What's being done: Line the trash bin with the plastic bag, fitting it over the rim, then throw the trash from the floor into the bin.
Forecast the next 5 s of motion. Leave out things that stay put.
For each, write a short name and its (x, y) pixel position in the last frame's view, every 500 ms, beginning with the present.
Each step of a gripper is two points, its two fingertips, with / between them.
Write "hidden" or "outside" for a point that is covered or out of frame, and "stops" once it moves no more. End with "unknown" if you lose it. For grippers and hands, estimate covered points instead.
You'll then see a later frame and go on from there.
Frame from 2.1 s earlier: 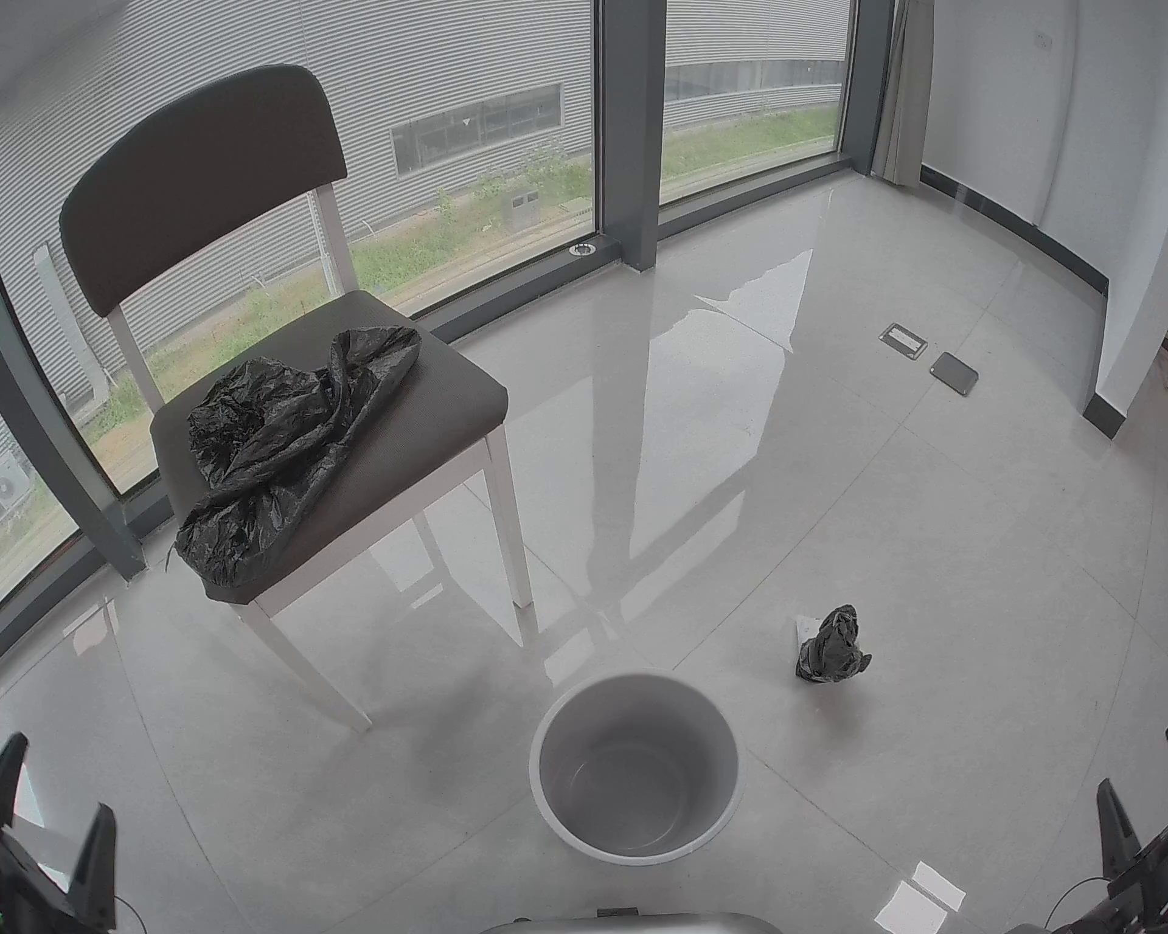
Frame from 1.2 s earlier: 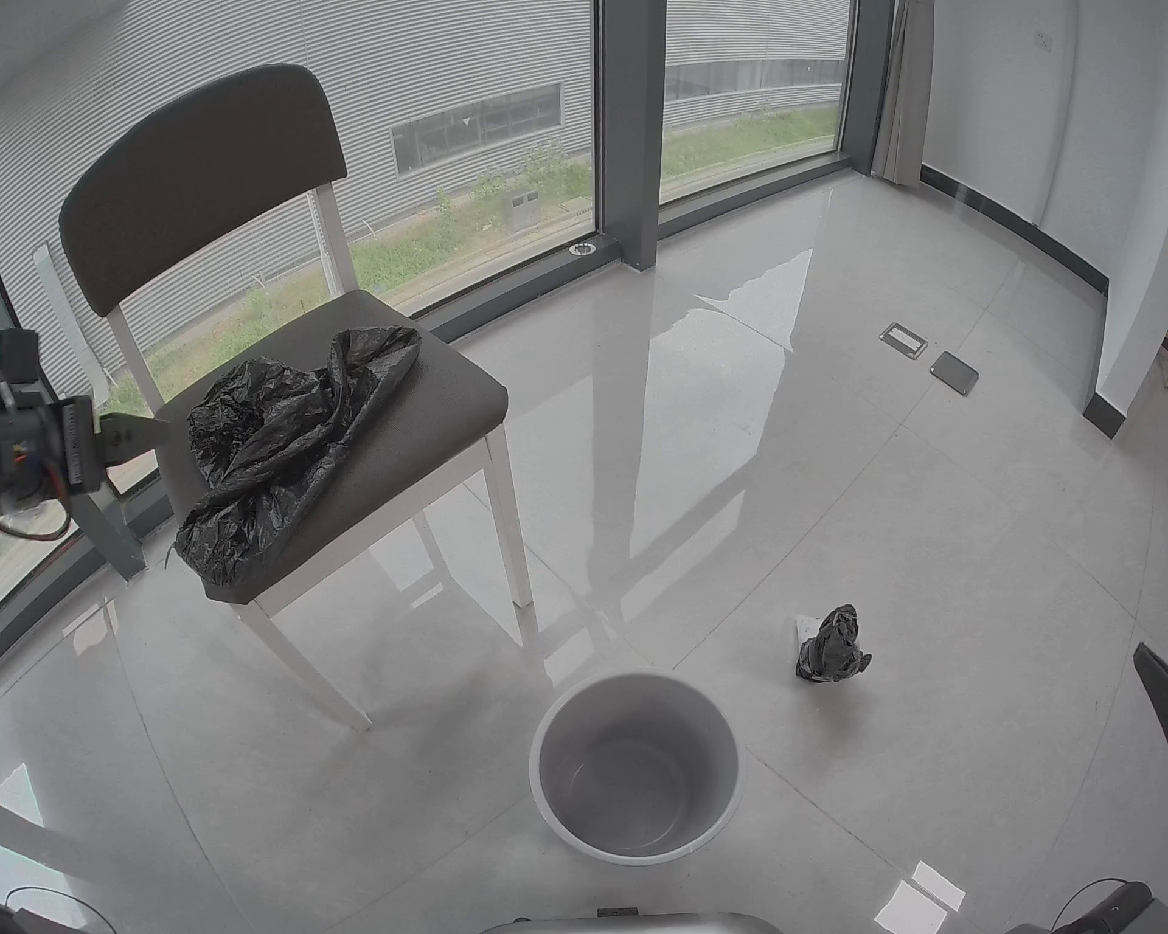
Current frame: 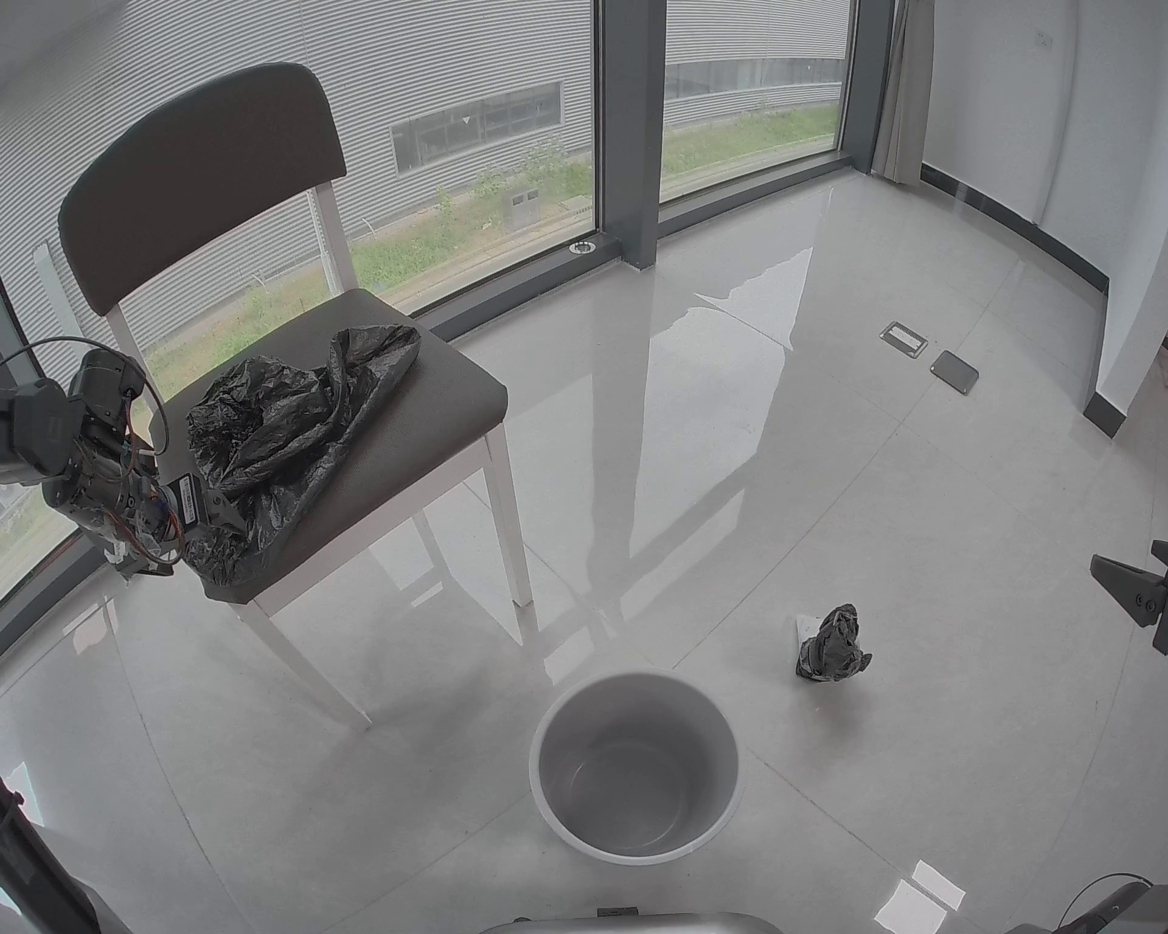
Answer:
black plastic bag: (288, 447) (292, 447) (307, 429) (358, 421) (334, 358) (372, 332) (339, 321) (333, 325) (291, 315) (281, 297) (313, 300)
robot's left gripper: (169, 569)/(239, 533) (204, 557)/(213, 551) (228, 479)/(231, 477) (318, 295)/(324, 293) (297, 160)/(302, 155) (304, 109)/(309, 104) (302, 81)/(308, 74) (292, 55)/(298, 48) (267, 23)/(272, 15) outside outside
robot's right gripper: (1101, 551)/(1157, 542) (1104, 542)/(1161, 529) (1096, 504)/(1155, 481) (936, 471)/(1004, 441) (767, 502)/(850, 469) (695, 436)/(784, 425) (691, 375)/(779, 382) (607, 423)/(692, 429) (562, 525)/(645, 517) (510, 470)/(591, 478) (498, 479)/(578, 489)

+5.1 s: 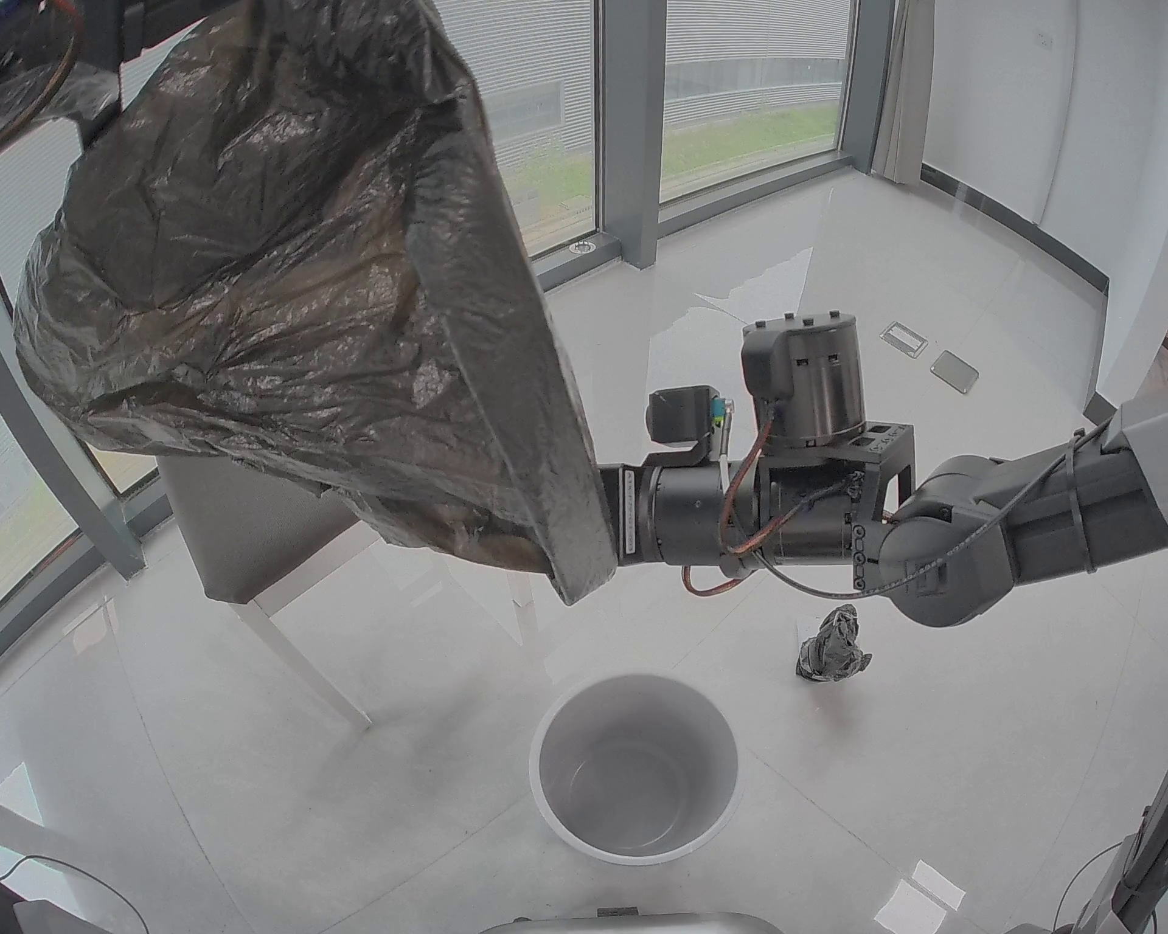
black plastic bag: (319, 301) (283, 319) (404, 421) (582, 627) (662, 735) (686, 757) (673, 751) (664, 739) (657, 728) (652, 719) (631, 719)
robot's left gripper: outside outside (305, 92)/(310, 84) (407, 548)/(414, 550) (503, 697)/(509, 699) (520, 709)/(525, 710) (532, 700)/(537, 702) (547, 698)/(552, 699) (513, 708)/(517, 710) (517, 694)/(521, 695) (509, 698)/(513, 699)
robot's right gripper: (490, 499)/(572, 505) (513, 540)/(533, 540) (572, 567)/(576, 567) (764, 694)/(767, 693) (831, 797)/(833, 795) (814, 789)/(817, 787) (785, 787)/(788, 785) (773, 767)/(775, 766) (772, 754)/(774, 753) (779, 733)/(782, 731) (739, 733)/(785, 703)

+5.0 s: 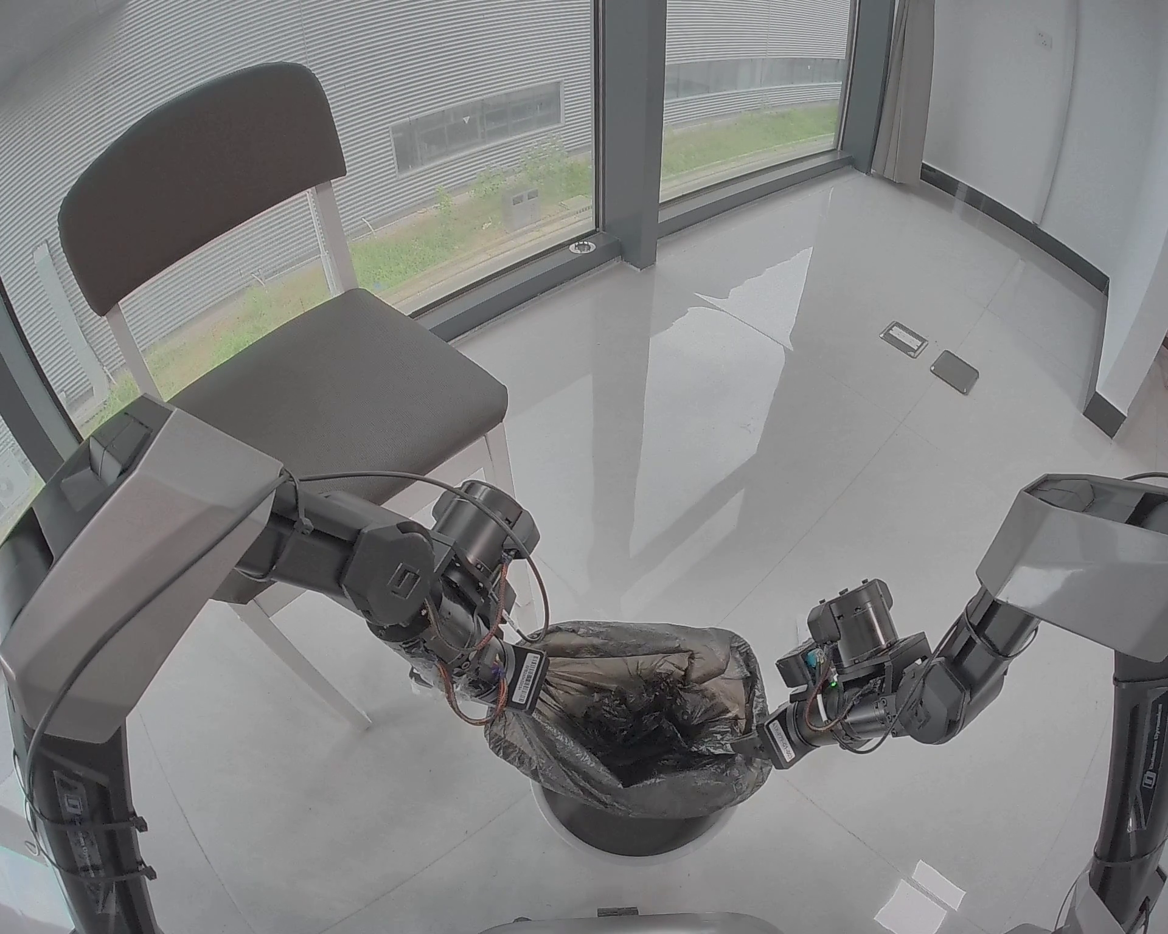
black plastic bag: (631, 719) (627, 720) (625, 728) (620, 743) (617, 755) (619, 759) (621, 763) stops
robot's left gripper: (509, 698)/(513, 699) (503, 706)/(507, 707) (498, 724)/(502, 726) (489, 772)/(494, 774) (473, 767)/(505, 784) (433, 732)/(531, 780) (423, 695)/(527, 743) (420, 681)/(526, 729) (423, 678)/(530, 725) (425, 678)/(534, 724) (430, 671)/(538, 716)
robot's right gripper: (739, 733)/(785, 703) (745, 719)/(811, 678) (712, 731)/(779, 683) (672, 758)/(738, 703) (662, 757)/(729, 701) (655, 777)/(719, 720) (645, 781)/(704, 724) (680, 777)/(685, 771) (679, 809)/(681, 806) (662, 838)/(665, 834) (636, 884)/(682, 814)

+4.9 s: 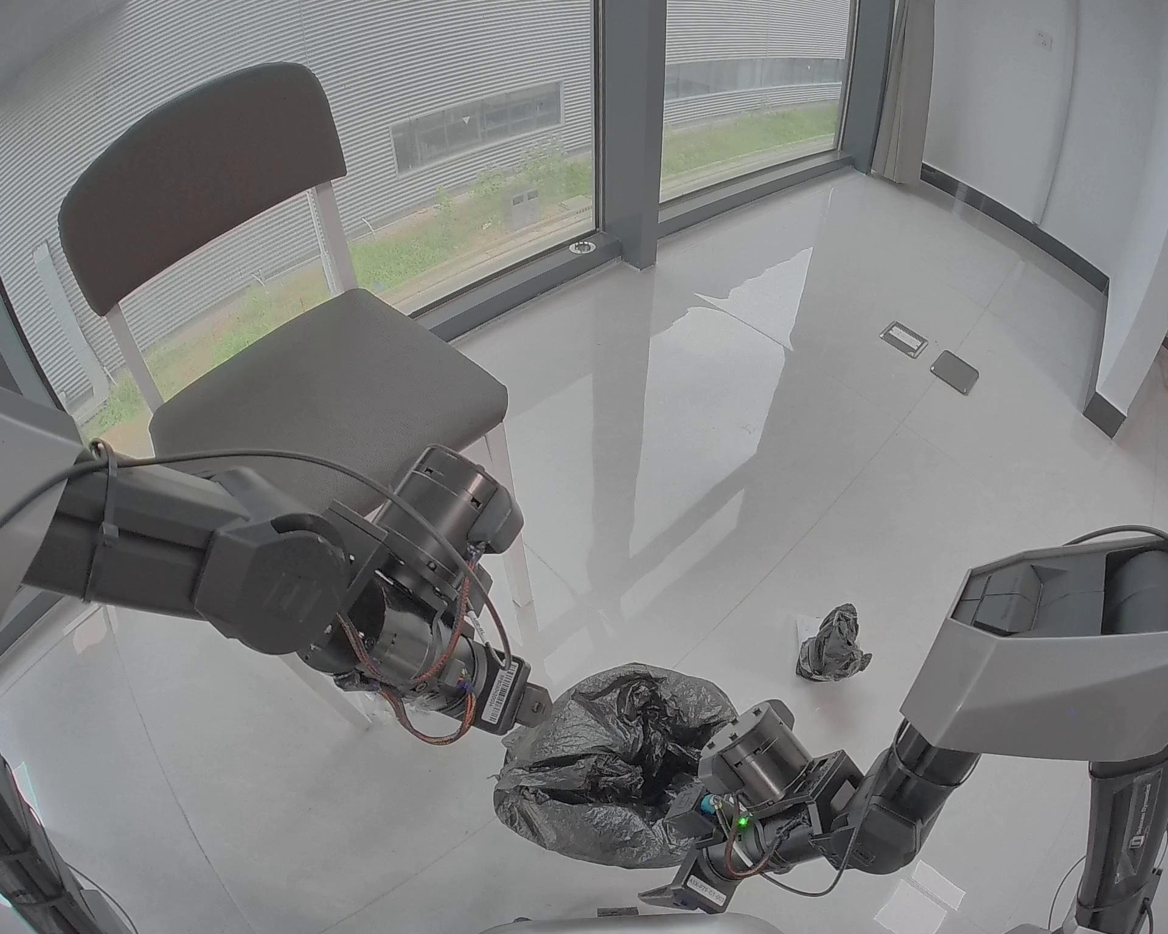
crumpled black and white trash: (832, 646) (832, 646) (832, 646) (832, 646) (832, 646) (832, 646) (831, 646) (825, 648) (806, 642) (710, 604) (699, 702)
robot's left gripper: (430, 672)/(538, 717) (425, 664)/(535, 707) (410, 642)/(525, 680) (404, 637)/(522, 669) (399, 646)/(518, 673) (394, 643)/(514, 670) (390, 637)/(510, 663) (388, 634)/(508, 660) (387, 637)/(508, 662) (363, 656)/(483, 683) (342, 648)/(460, 671)
robot's right gripper: (645, 882)/(678, 828) (673, 792)/(735, 734) (798, 651)/(859, 622) (822, 606)/(878, 589) (836, 618)/(891, 606) (828, 613)/(883, 603) (820, 619)/(874, 609) (843, 622)/(846, 621) (840, 605)/(843, 604) (743, 558)/(747, 556) (723, 653)/(726, 650)

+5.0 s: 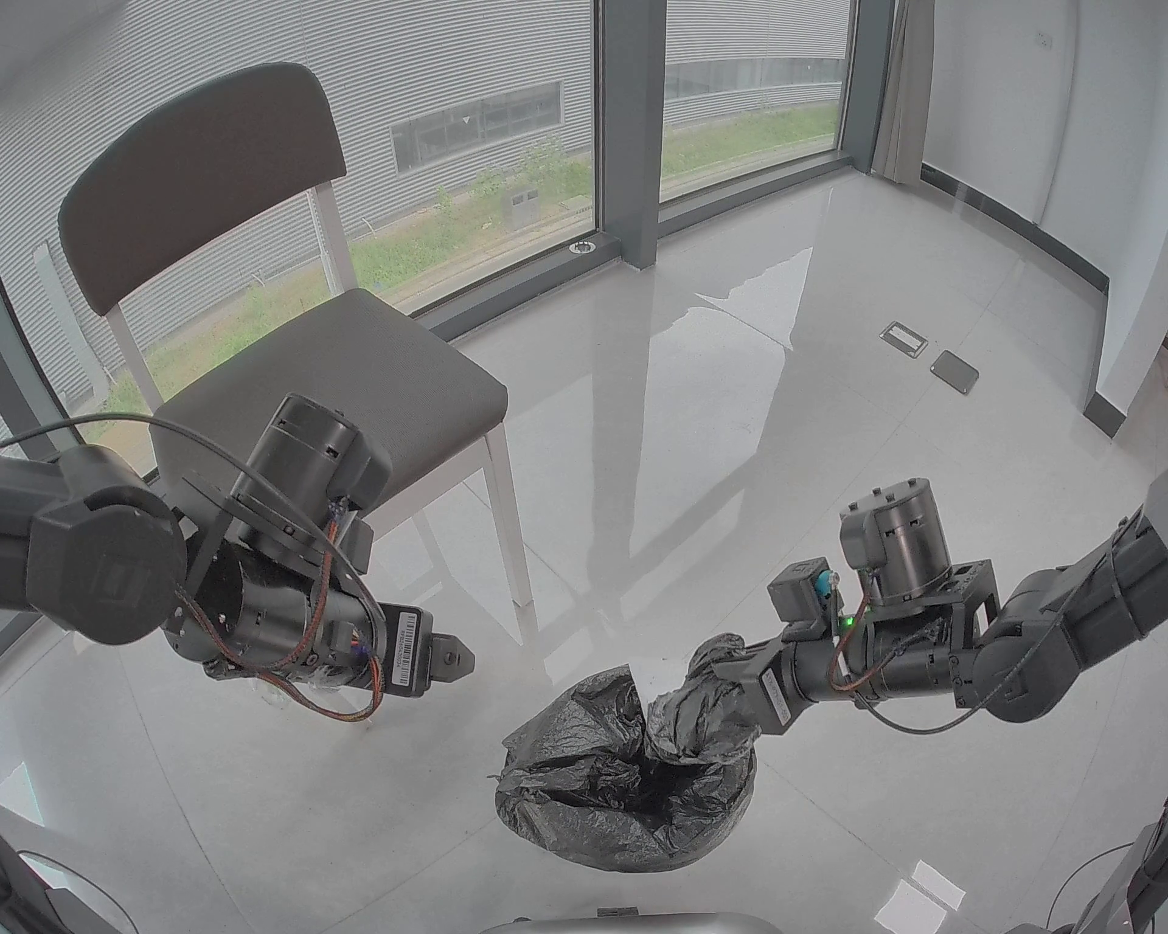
crumpled black and white trash: (699, 702) (669, 726) (639, 749) (635, 758) (635, 768) stops
robot's left gripper: (342, 648)/(460, 671) (330, 634)/(447, 653) (294, 638)/(407, 654) (246, 622)/(353, 636) (253, 572)/(360, 578) (299, 524)/(409, 527) (284, 428)/(396, 414) (37, 454)/(115, 413) outside outside outside
robot's right gripper: (723, 653)/(726, 650) (685, 707)/(689, 703) (629, 720)/(632, 717) (604, 754)/(627, 734) (601, 727)/(669, 682) (656, 628)/(736, 587) (920, 500)/(999, 470) outside outside (1140, 753)/outside (1102, 778)/outside

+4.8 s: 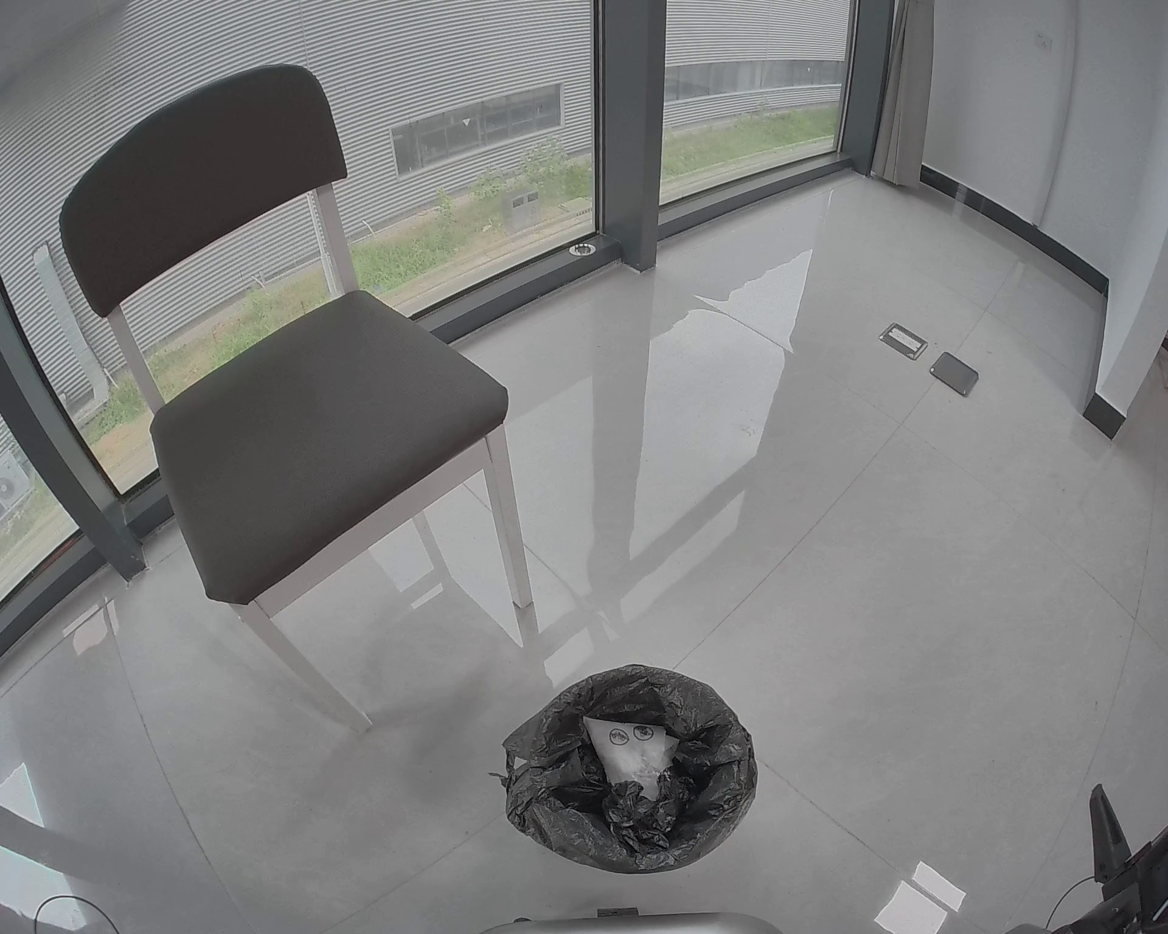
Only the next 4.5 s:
robot's left gripper: outside outside outside outside/(38, 798) (68, 796)/(155, 842) stops
robot's right gripper: (1102, 779)/outside (1119, 760)/outside (1126, 753)/outside (1127, 752)/outside (1123, 756)/outside (1104, 776)/(1167, 729) stops

